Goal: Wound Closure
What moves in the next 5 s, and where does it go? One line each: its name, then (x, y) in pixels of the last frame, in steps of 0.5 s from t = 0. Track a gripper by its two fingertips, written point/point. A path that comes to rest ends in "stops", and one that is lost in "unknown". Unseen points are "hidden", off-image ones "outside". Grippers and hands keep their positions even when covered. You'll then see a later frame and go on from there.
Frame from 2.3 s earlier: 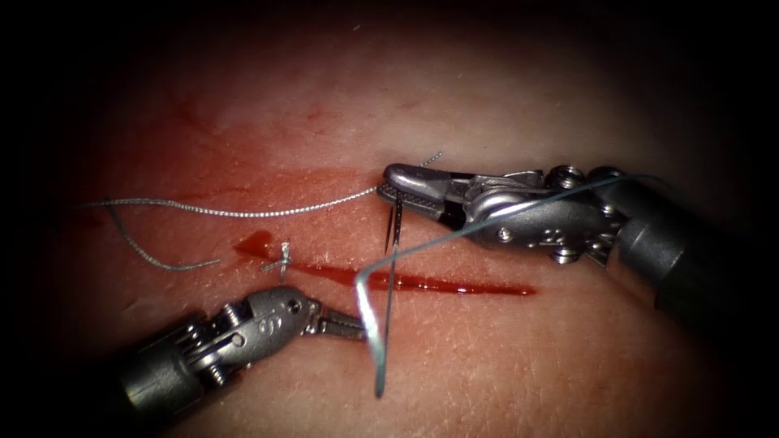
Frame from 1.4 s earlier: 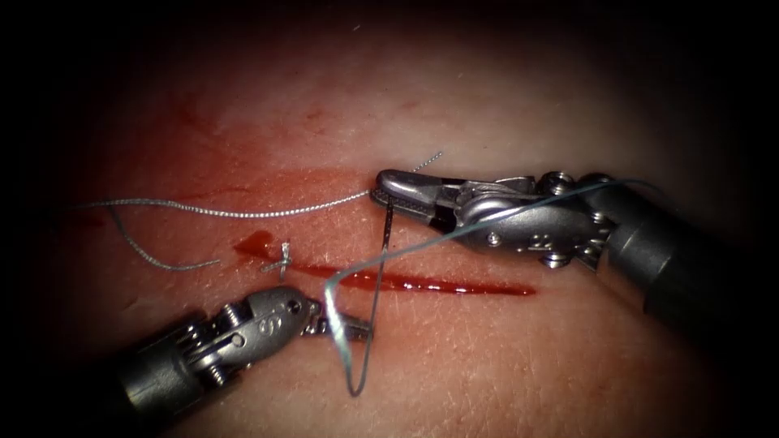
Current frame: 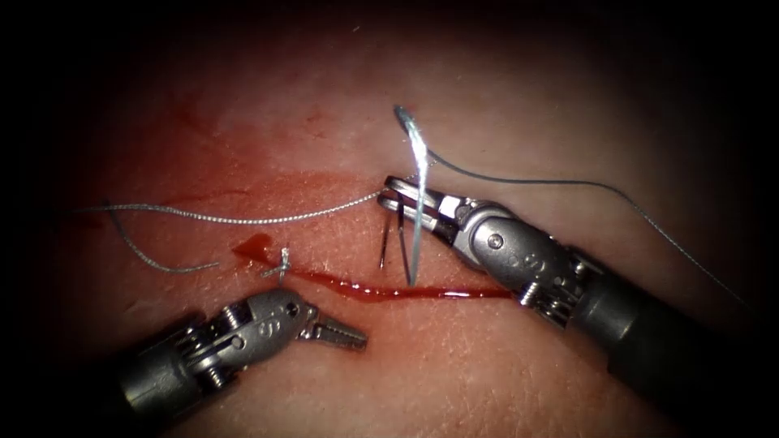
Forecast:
curved suture needle: (392, 225) (393, 223) (394, 224) (392, 231) (391, 240) (391, 249) (387, 260) (381, 257) (382, 257) (381, 258) (363, 278)
long braided suture thread: (505, 190) (509, 174) (513, 160) (517, 148) (520, 145) (523, 142) (526, 146) (534, 154) (536, 156) (534, 157) (507, 168)
left gripper: (368, 338)/(363, 348) (362, 346)/(357, 356) (358, 351)/(353, 362) (357, 353)/(352, 363) (356, 355)/(351, 364) (354, 356)/(350, 366) (336, 338)/(329, 366) (306, 307)/(294, 366) (350, 276)/(340, 341) (362, 300)/(359, 321) (354, 294)/(351, 312)
right gripper: (386, 181)/(379, 200) (387, 177)/(379, 196) (389, 173)/(380, 191) (391, 169)/(382, 185) (392, 179)/(383, 193) (393, 188)/(384, 202) (392, 209)/(382, 219) (391, 224)/(382, 230) (390, 227)/(381, 233) (394, 224)/(383, 232) (419, 200)/(372, 239)

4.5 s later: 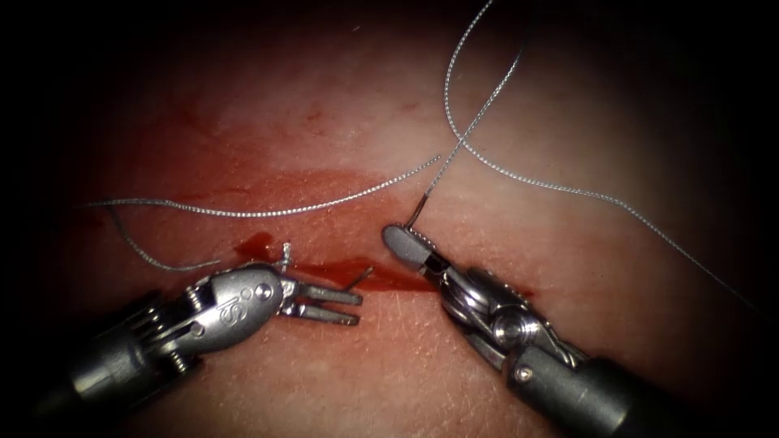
curved suture needle: (382, 257) (364, 277) (327, 260) (284, 229) (199, 129) hidden hidden hidden hidden hidden hidden
long braided suture thread: (536, 156) (509, 167) (490, 191) (474, 219) (447, 225) (422, 216) (402, 201) (410, 196) (443, 201) (474, 201) (504, 203)
left gripper: (363, 301)/(359, 321) (354, 295)/(351, 313) (316, 246)/(314, 262) (267, 181)/(265, 197) (151, 88)/(153, 103) outside outside outside outside outside outside
right gripper: (392, 225)/(383, 231) (417, 202)/(373, 239) (416, 195)/(369, 249) (406, 194)/(367, 259) (384, 207)/(347, 274) (386, 209)/(347, 274) (400, 203)/(360, 269) (402, 208)/(360, 271) (430, 241)/(395, 290) (492, 287)/(470, 316) (545, 327)/(536, 338)

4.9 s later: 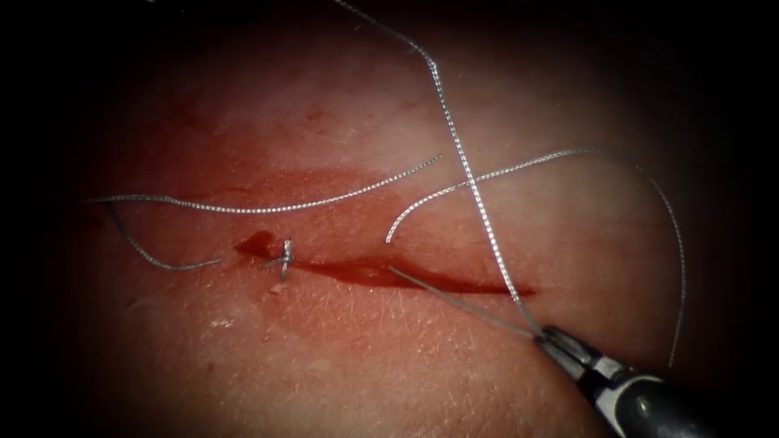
curved suture needle: hidden hidden (248, 100) (195, 36) (202, 39) (214, 47) (219, 52) (225, 57) stops
long braided suture thread: (502, 201) (520, 215) (538, 228) (503, 201) (494, 201) (494, 201) (500, 200) (505, 197) (508, 193) (519, 194) (568, 187)
left gripper: outside outside (230, 55)/(232, 67) (183, 0)/(185, 8) (190, 5)/(192, 15) (207, 13)/(208, 23) (213, 19)/(214, 28) (220, 24)/(222, 34) stops
right gripper: (545, 327)/(536, 338) outside outside (553, 380)/(548, 386) (174, 386)/(167, 392) (354, 348)/(340, 360) (401, 291)/(372, 310) (408, 270)/(353, 298) (401, 267)/(373, 282) (421, 271)/(411, 274) (558, 280)/(549, 283)

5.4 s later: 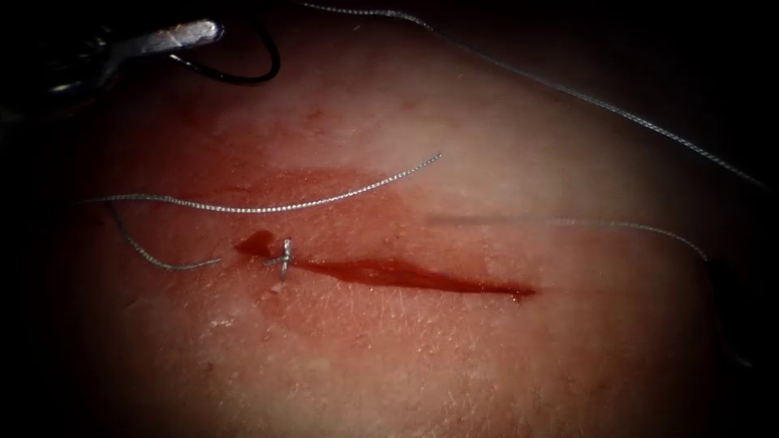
curved suture needle: (225, 58) (253, 84) (287, 110) (325, 135) (348, 150) (360, 160) (372, 169) (376, 172) (374, 173) (381, 175) (405, 174)
long braided suture thread: (609, 170) (589, 177) (547, 157) (488, 119) (468, 105) (473, 107) (479, 109) (478, 113) (474, 128) (477, 134) (499, 164)
left gripper: (219, 26)/(220, 35) (247, 61)/(248, 74) (282, 114)/(283, 131) (322, 180)/(323, 200) (346, 213)/(346, 235) (360, 226)/(359, 248) (373, 238)/(371, 260) (376, 244)/(374, 265) (373, 248)/(371, 267) (374, 252)/(371, 280) (364, 261)/(358, 325)
right gripper: (714, 257)/(706, 262) (663, 263)/(613, 279) (587, 251)/(536, 268) (494, 227)/(470, 237) (435, 204)/(418, 213) (400, 182)/(376, 192) (365, 160)/(333, 171) (360, 140)/(326, 152) (400, 111)/(369, 123) (393, 122)/(380, 131) (414, 119)/(404, 132)

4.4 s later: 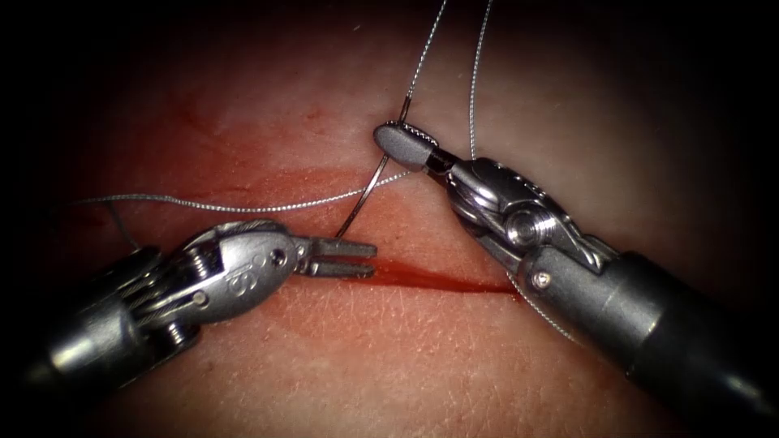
curved suture needle: (376, 175) (400, 175) (425, 174) (417, 161) (400, 170) (398, 180) (396, 187) (394, 193) (388, 211) (385, 225) (388, 219)
long braided suture thread: (472, 128) (494, 158) (516, 189) (542, 204) (529, 204) (526, 204) (517, 205) (509, 206) (491, 218) (478, 231) (493, 211)
left gripper: (376, 251)/(374, 271) (366, 259)/(360, 316) (357, 268)/(347, 360) (405, 286)/(392, 363) (405, 324)/(402, 336) (403, 320)/(400, 331) (402, 322)/(399, 333) (402, 324)/(398, 335) (402, 324)/(398, 335) (400, 325)/(397, 336) (394, 333)/(389, 343)
right gripper: (388, 123)/(375, 130) (410, 119)/(399, 132) (431, 116)/(424, 134) (422, 95)/(416, 116) (397, 111)/(393, 130) (396, 122)/(391, 141) (389, 131)/(385, 150) (383, 141)/(380, 159) (371, 163)/(368, 181) (366, 189)/(365, 204) (376, 174)/(370, 193)

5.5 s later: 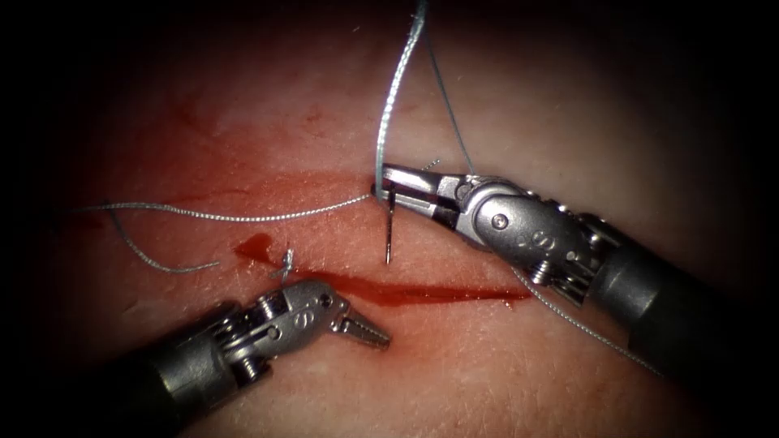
curved suture needle: (389, 219) (392, 221) (396, 225) (404, 219) (398, 231) (396, 240) (394, 244) (387, 251) (389, 260) hidden hidden
long braided suture thread: (494, 201) (487, 191) (481, 180) (472, 164) (451, 157) (440, 152) (439, 157) (437, 186) (444, 228) (434, 208) (440, 141)
cut piece of suture thread: (262, 206) (262, 206) (262, 206) (263, 201) (262, 202) (262, 202) (262, 202) (260, 202) (257, 204) (257, 220) (259, 230)
left gripper: (391, 338)/(386, 348) (390, 339)/(385, 349) (389, 339)/(385, 349) (364, 285)/(330, 383) (401, 273)/(371, 345) (432, 268)/(402, 324) (436, 283)/(412, 325) (421, 288)/(415, 310) (420, 269)/(417, 288) outside outside
right gripper: (381, 172)/(372, 190) (385, 159)/(376, 178) (392, 150)/(381, 168) (407, 152)/(397, 163) (390, 166)/(380, 174) (383, 175)/(373, 183) (390, 178)/(372, 193) (442, 137)/(412, 162) (541, 55)/(511, 79) (519, 76)/(483, 101) (438, 113)/(405, 139)

